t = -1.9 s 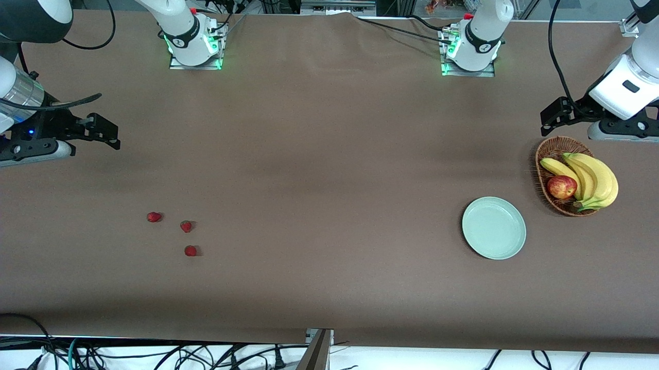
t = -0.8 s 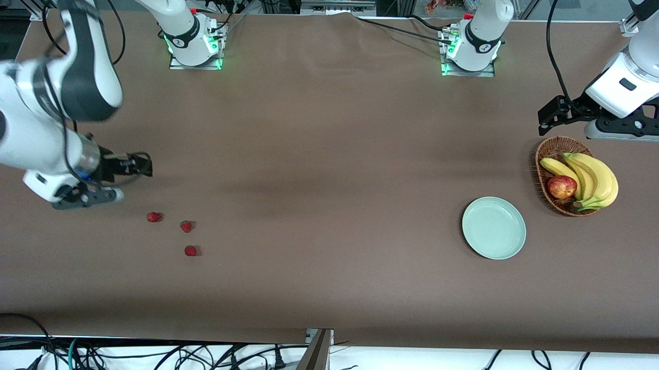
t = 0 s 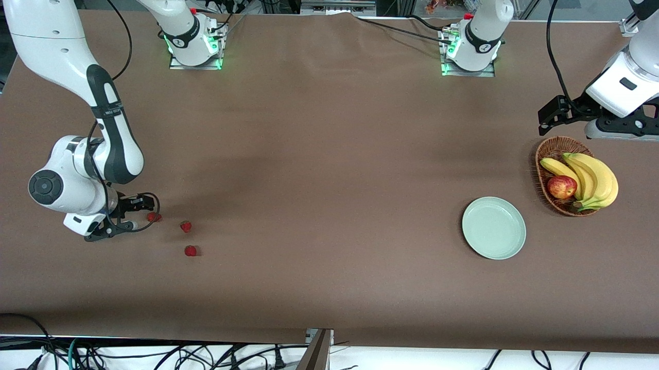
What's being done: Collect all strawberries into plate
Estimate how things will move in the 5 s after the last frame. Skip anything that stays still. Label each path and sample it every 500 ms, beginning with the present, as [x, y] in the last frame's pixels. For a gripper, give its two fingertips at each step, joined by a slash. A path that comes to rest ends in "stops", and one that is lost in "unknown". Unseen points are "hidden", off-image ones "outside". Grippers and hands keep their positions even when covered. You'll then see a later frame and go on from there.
red strawberry: [153, 217] [153, 217] [153, 217] [153, 219] [153, 222] [170, 222] [252, 210] [332, 197] [377, 182] stops
robot's left gripper: [541, 132]/[584, 135] [541, 133]/[584, 136] [541, 134]/[583, 136] [541, 134]/[583, 136] [541, 134]/[584, 136] [541, 134]/[584, 136] [541, 134]/[583, 137] [539, 136]/[581, 138] [538, 136]/[580, 139] [527, 128]/[568, 131] [477, 138]/[512, 146]
robot's right gripper: [123, 215]/[149, 208] [128, 218]/[153, 212] [138, 218]/[160, 213] [143, 218]/[159, 214] [146, 221]/[157, 218] [153, 227]/[164, 224] [236, 220]/[247, 219] [329, 196]/[340, 198] [374, 180]/[383, 182] [371, 183]/[390, 189] [309, 206]/[332, 215]

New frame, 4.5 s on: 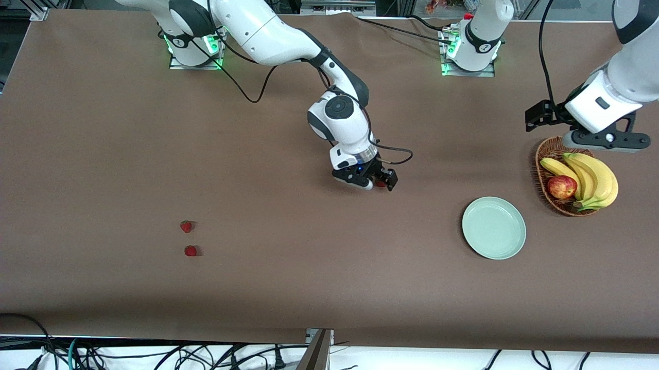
red strawberry: [379, 182] [379, 182] hidden hidden hidden hidden hidden hidden hidden hidden [475, 216]
red strawberry: [191, 251] [191, 251] [191, 251] [191, 251] [191, 251] [191, 251] [193, 251] [198, 249] [224, 240] [301, 211] [347, 195]
robot's left gripper: [528, 128]/[568, 132] [480, 137]/[515, 144] [418, 172]/[449, 175] [375, 191]/[401, 186] [365, 190]/[390, 182] [369, 185]/[390, 179] [377, 183]/[385, 180] [425, 190]/[436, 188] [482, 211]/[492, 213] [475, 211]/[489, 216] [474, 206]/[502, 215]
robot's right gripper: [371, 182]/[390, 188] [313, 205]/[336, 214] [222, 221]/[247, 221] [170, 241]/[195, 235] [176, 249]/[198, 242] [181, 250]/[196, 246] [183, 254]/[196, 250] [186, 255]/[196, 252] [214, 244]/[223, 243] [297, 210]/[306, 212] [353, 187]/[361, 191]

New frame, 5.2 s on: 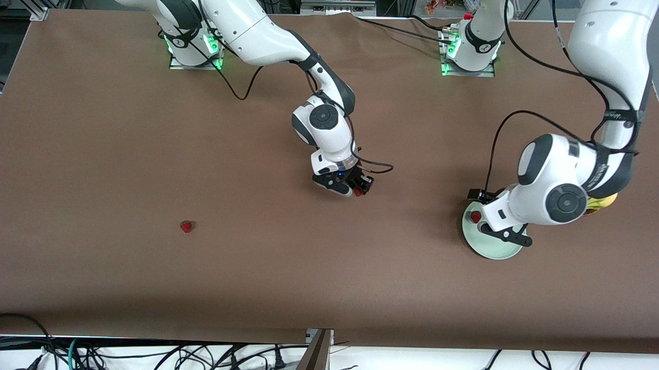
red strawberry: [358, 191] [373, 193] hidden hidden hidden hidden hidden hidden [481, 226] hidden [483, 238]
red strawberry: [186, 226] [186, 226] [186, 226] [186, 226] [186, 226] [198, 226] [220, 226] [260, 220] [324, 206] [358, 202] [364, 211]
robot's left gripper: [473, 197]/[503, 206] [445, 184]/[475, 188] [378, 187]/[405, 187] [353, 185]/[376, 183] [360, 193]/[377, 191] [365, 194]/[374, 193] [414, 206]/[425, 206] [473, 217]/[482, 220] [474, 219]/[493, 227] [462, 208]/[490, 218] [410, 199]/[438, 201]
robot's right gripper: [353, 188]/[364, 192] [318, 199]/[341, 209] [230, 222]/[257, 223] [179, 232]/[206, 228] [170, 231]/[195, 225] [177, 228]/[192, 224] [186, 228]/[195, 226] [253, 221]/[262, 222] [334, 203]/[342, 206] [349, 198]/[364, 204] [289, 214]/[315, 224]

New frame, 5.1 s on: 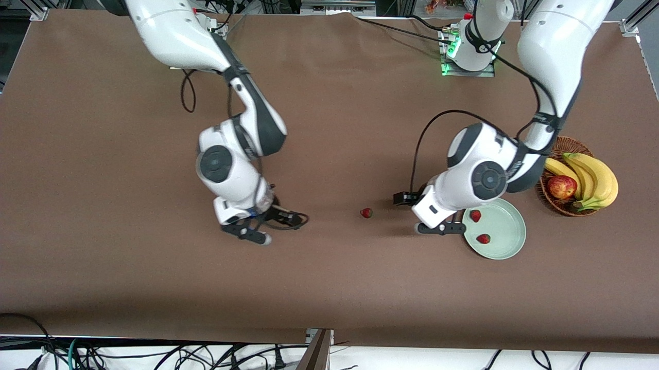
red strawberry: [366, 213] hidden hidden hidden hidden hidden [492, 212] [487, 219] [483, 222] stops
robot's left gripper: [400, 202]/[428, 202] [360, 214]/[386, 210] [348, 208]/[372, 205] [358, 213]/[375, 210] [361, 212]/[370, 211] [398, 208]/[408, 207] [476, 206]/[486, 209] [495, 213]/[508, 220] [498, 192]/[527, 202] [534, 136]/[575, 145] [543, 136]/[584, 143]
robot's right gripper: [271, 217]/[298, 226] [201, 183]/[235, 188] [129, 142]/[167, 142] [98, 141]/[136, 138] [94, 134]/[133, 131] [91, 134]/[130, 132] [90, 133]/[129, 131] [90, 133]/[129, 131] [87, 133]/[126, 131] [83, 135]/[122, 134] [80, 147]/[120, 146]

